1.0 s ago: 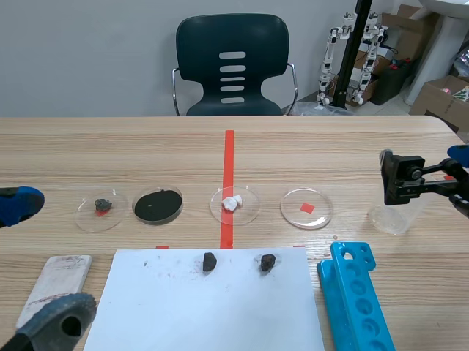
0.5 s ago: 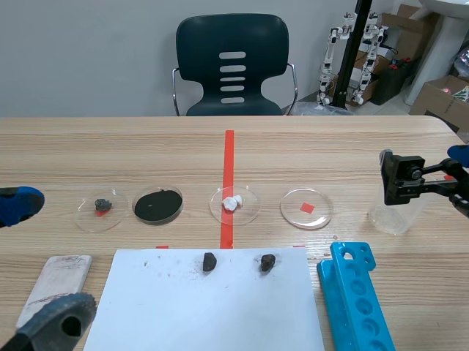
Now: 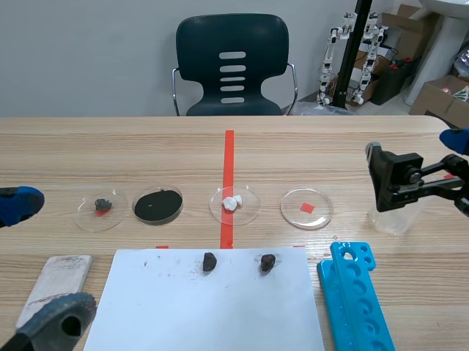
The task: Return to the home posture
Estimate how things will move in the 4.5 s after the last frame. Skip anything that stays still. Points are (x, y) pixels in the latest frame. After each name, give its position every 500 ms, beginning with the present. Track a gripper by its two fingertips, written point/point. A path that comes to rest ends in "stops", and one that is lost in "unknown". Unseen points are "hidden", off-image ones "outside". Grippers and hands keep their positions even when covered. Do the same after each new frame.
right gripper: (441, 136)/(372, 146) (431, 170)/(352, 208) (433, 195)/(349, 252) (435, 220)/(346, 297) (437, 234)/(344, 324) (440, 233)/(343, 327) (443, 231)/(342, 330) stops

